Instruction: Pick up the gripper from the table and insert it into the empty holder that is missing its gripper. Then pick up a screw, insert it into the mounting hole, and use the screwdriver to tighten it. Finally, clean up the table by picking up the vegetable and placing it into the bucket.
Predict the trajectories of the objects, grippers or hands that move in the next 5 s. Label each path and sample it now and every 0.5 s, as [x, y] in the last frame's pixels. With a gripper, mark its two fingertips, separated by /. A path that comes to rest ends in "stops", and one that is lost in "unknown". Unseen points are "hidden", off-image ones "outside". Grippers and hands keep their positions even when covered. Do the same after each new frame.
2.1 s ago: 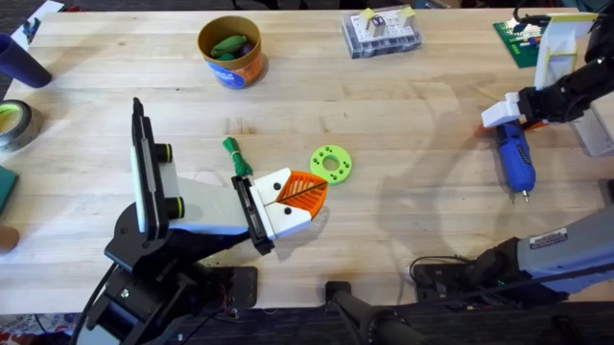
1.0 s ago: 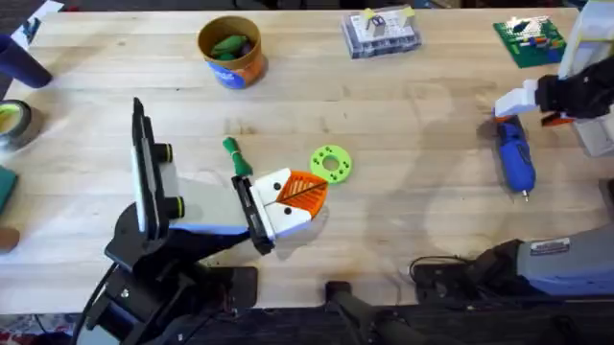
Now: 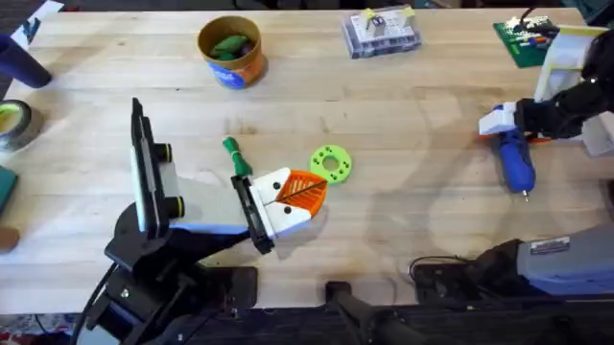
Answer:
blue electric screwdriver: [512, 149] [531, 125] [551, 100] [570, 75] [455, 63] [362, 64] [293, 69] [260, 79] [250, 82] [246, 85] [243, 88]
robot's right gripper: [485, 136]/[525, 140] [508, 137]/[508, 137] [530, 106]/[530, 106] [584, 41]/[584, 41] [452, 33]/[452, 33] [348, 26]/[348, 26] [251, 51]/[251, 51] [233, 82]/[233, 82] [222, 82]/[222, 82] [221, 83]/[221, 83] [217, 94]/[217, 94]

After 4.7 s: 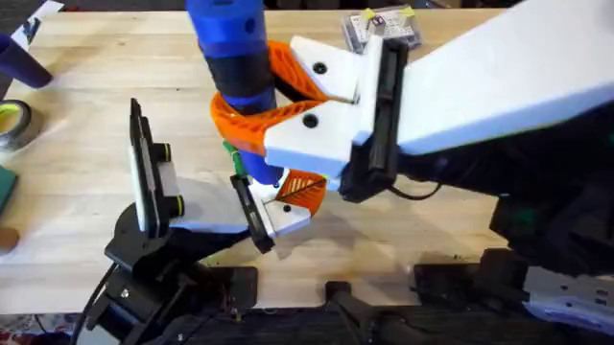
blue electric screwdriver: [244, 85] [242, 90] [241, 93] [240, 96] [240, 99] [239, 94] [236, 94] [237, 91] [239, 90] [240, 95] [241, 98]
robot's right gripper: [218, 88]/[218, 88] [220, 101]/[220, 101] [220, 100]/[220, 100] [220, 101]/[220, 101] [223, 107]/[223, 107] [219, 96]/[219, 96] [216, 102]/[216, 102] [218, 94]/[218, 94] [220, 98]/[220, 98] [221, 102]/[221, 102] [223, 106]/[223, 106]

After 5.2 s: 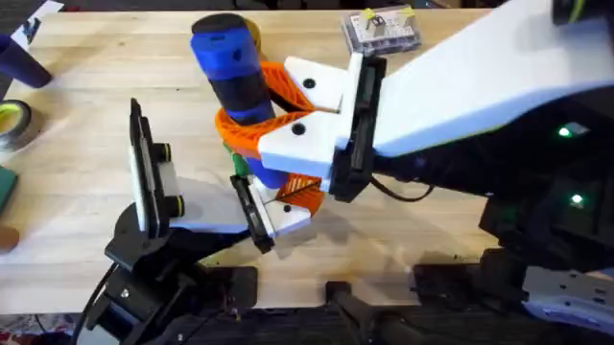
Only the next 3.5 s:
blue electric screwdriver: [242, 99] [240, 90] [236, 94] [235, 96] [235, 94] [249, 73] [360, 103] [403, 126]
robot's right gripper: [223, 104]/[223, 104] [220, 96]/[220, 96] [217, 100]/[217, 100] [217, 99]/[217, 99] [217, 99]/[217, 99] [230, 78]/[230, 78] [361, 67]/[361, 67] [389, 123]/[390, 122]

